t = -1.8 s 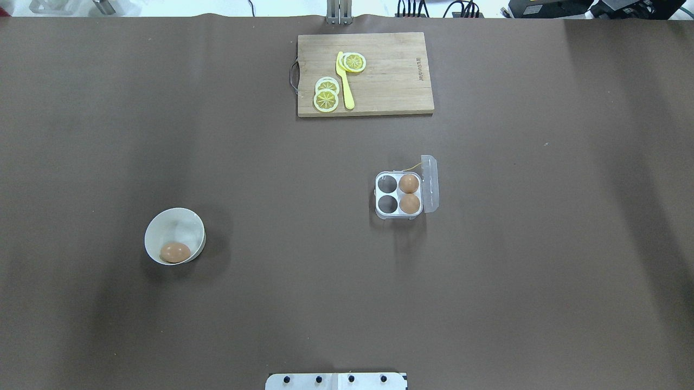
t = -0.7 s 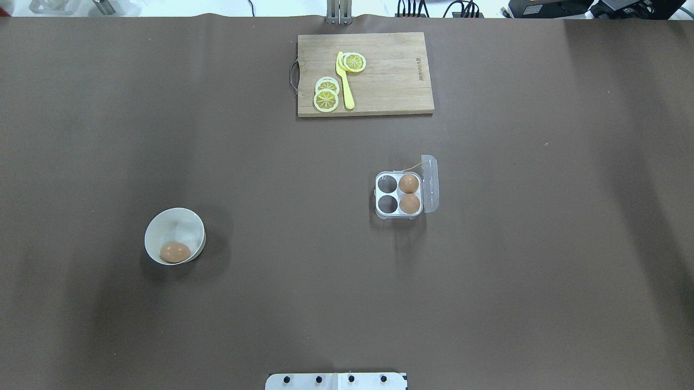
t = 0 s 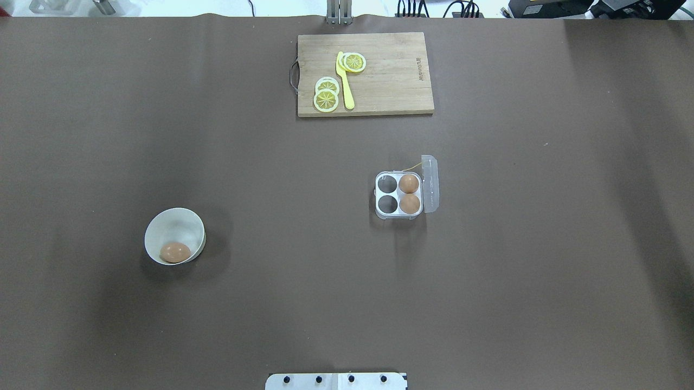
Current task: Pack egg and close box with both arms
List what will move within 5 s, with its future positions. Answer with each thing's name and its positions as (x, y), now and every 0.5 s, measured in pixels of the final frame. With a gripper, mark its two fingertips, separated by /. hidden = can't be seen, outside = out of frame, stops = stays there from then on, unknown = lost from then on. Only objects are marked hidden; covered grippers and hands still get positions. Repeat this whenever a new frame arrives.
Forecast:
robot's left gripper: outside outside outside/(1, 126) (68, 136)/(87, 164) (136, 171)/(150, 204) (161, 200)/(171, 229) (168, 216)/(176, 243) (171, 225)/(178, 251) (171, 228)/(179, 253) stops
robot's right gripper: outside outside outside (657, 128)/(693, 114) (595, 136)/(631, 120) (549, 150)/(585, 133) (542, 152)/(579, 136) (540, 152)/(576, 136) stops

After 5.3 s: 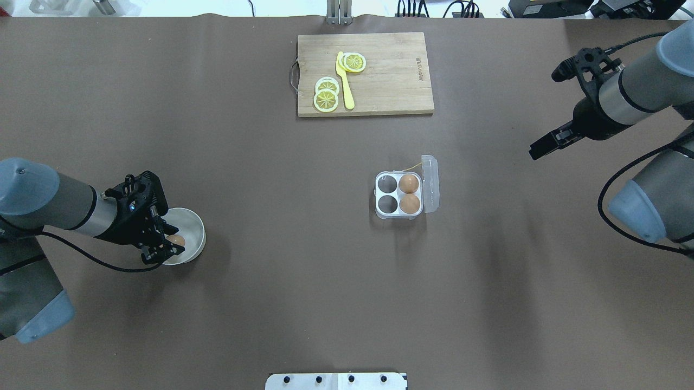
brown egg: (172, 243) (170, 241) (185, 236) (201, 232) (221, 226) (279, 206) (336, 188) (379, 188) (391, 188) (389, 186) (391, 192)
robot's left gripper: (177, 234)/(182, 251) (174, 234)/(180, 252) (175, 236)/(180, 252) (181, 239)/(186, 256) (224, 218)/(230, 234) (286, 186)/(295, 200) (334, 182)/(345, 195) (383, 186)/(396, 199) (392, 184)/(405, 196) (386, 179)/(399, 192) (388, 186)/(400, 199)
robot's right gripper: (534, 154)/(570, 137) (534, 154)/(570, 137) (534, 154)/(570, 137) (533, 153)/(569, 136) (531, 151)/(567, 134) (530, 150)/(566, 134) (512, 142)/(550, 131) (505, 139)/(543, 130) stops

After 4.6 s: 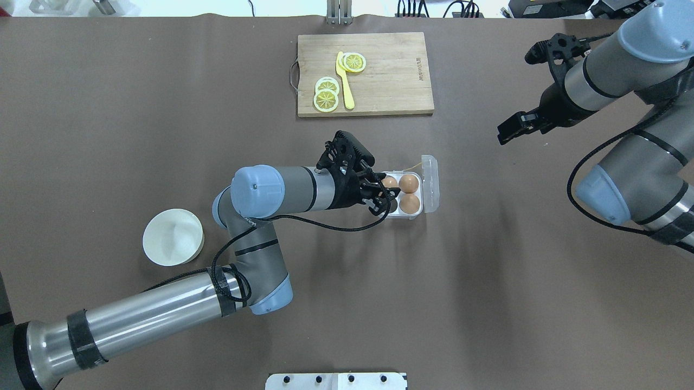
brown egg: (387, 185) (392, 195) (393, 195) (391, 198) (389, 202) stops
robot's left gripper: (385, 179)/(398, 192) (389, 188)/(401, 202) (390, 188)/(403, 201) (389, 185)/(405, 201) (386, 181)/(408, 204) (386, 173)/(407, 190) (385, 176)/(399, 180) (361, 165)/(378, 164) (230, 109)/(271, 103) (68, 92)/(105, 97) outside/(23, 105)
robot's right gripper: (503, 139)/(541, 129) (503, 139)/(541, 129) (503, 139)/(541, 129) (503, 139)/(541, 129) (503, 139)/(541, 129) (502, 138)/(540, 128) (502, 138)/(540, 129) (497, 139)/(535, 132) (487, 142)/(527, 141) (463, 173)/(502, 177) (439, 194)/(457, 196)

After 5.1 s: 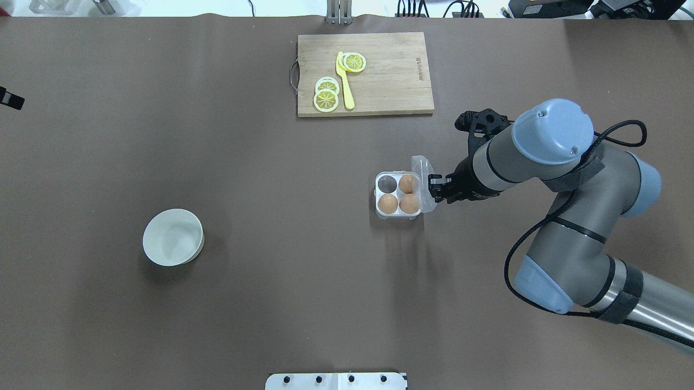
robot's left gripper: outside/(21, 106) outside/(15, 111) outside outside outside outside outside outside outside outside outside
robot's right gripper: (437, 194)/(451, 196) (416, 197)/(416, 197) (414, 184)/(414, 184) (447, 151)/(448, 152) (501, 113)/(522, 113) (600, 83)/(648, 78) outside outside outside outside outside

